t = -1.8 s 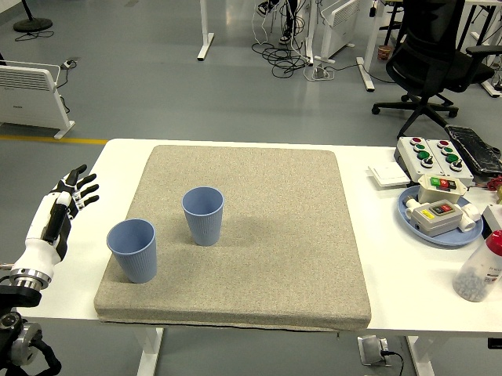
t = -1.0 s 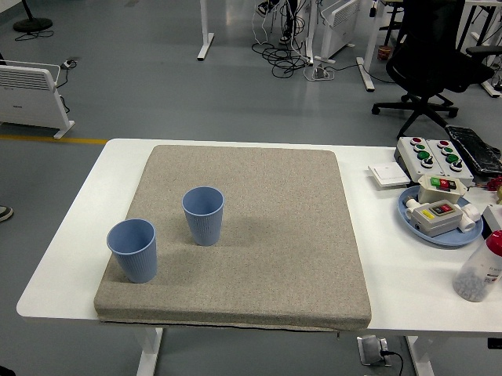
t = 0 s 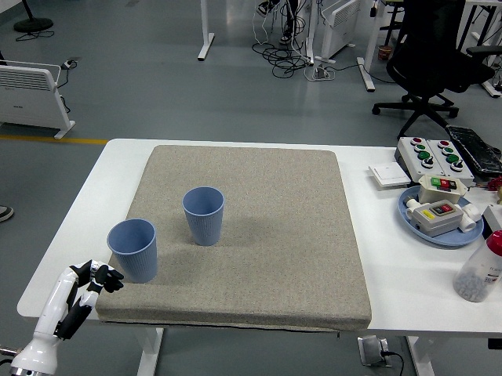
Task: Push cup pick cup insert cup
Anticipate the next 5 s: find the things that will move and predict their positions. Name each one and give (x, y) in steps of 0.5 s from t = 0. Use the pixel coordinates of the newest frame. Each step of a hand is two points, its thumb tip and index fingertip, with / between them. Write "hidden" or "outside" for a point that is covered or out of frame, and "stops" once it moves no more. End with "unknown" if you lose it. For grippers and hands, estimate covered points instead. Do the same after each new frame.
blue ribbed cup: (133, 250) (133, 250) (133, 250) (133, 250) (134, 248) (138, 242) (142, 232) (147, 226) (149, 220) (152, 212) (153, 207)
white and black robot hand: (105, 267)/(122, 277) (126, 271)/(138, 278) (143, 273)/(152, 278) (147, 274)/(156, 281) (149, 274)/(157, 280) (152, 266)/(159, 273) (156, 254)/(164, 261) (162, 245)/(169, 253) (167, 239)/(173, 248) (168, 228)/(174, 237) (166, 220)/(172, 229)

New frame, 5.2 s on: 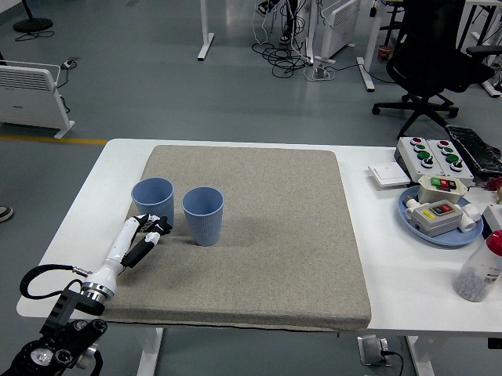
blue ribbed cup: (203, 215) (203, 215) (203, 215) (203, 215) (203, 215) (203, 215) (202, 217) (201, 218) (206, 221) (214, 202) (186, 162)
white and black robot hand: (166, 219)/(171, 227) (144, 193)/(153, 198) (211, 185)/(198, 126) (232, 207)/(224, 151) (231, 224)/(226, 174) (220, 230)/(224, 177) (212, 232)/(223, 184) (210, 233)/(221, 191) (215, 234)/(224, 195) (224, 217)/(233, 177) (198, 177)/(207, 135)

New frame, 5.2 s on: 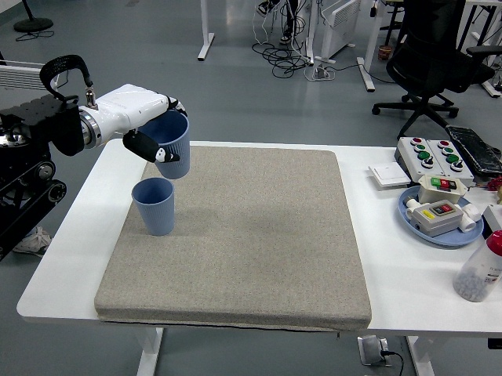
blue ribbed cup: (166, 143) (147, 156) (144, 166) (144, 172) (149, 189) (152, 199) stops
white and black robot hand: (178, 158)/(187, 115) (159, 169)/(166, 129) (157, 178)/(163, 139) (157, 183)/(163, 142) (163, 184)/(165, 136) (143, 130)/(140, 98) (80, 87)/(88, 81) (19, 131)/(48, 132) (21, 176)/(48, 175) (33, 181)/(58, 181) (32, 183)/(57, 183)

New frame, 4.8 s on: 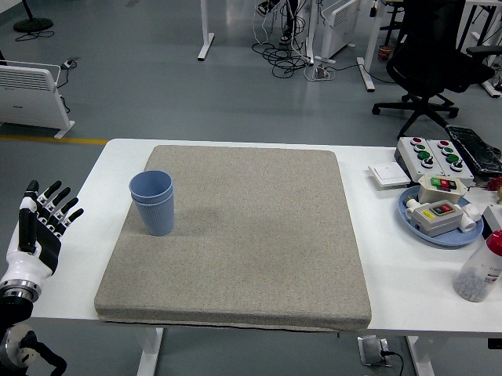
white and black robot hand: (35, 183)/(60, 183) (27, 183)/(53, 183) (16, 185)/(40, 186) (11, 185)/(34, 185) (6, 186)/(30, 186) (10, 185)/(33, 186) (10, 186)/(33, 187) (11, 188)/(34, 188) (9, 185)/(31, 186) stops

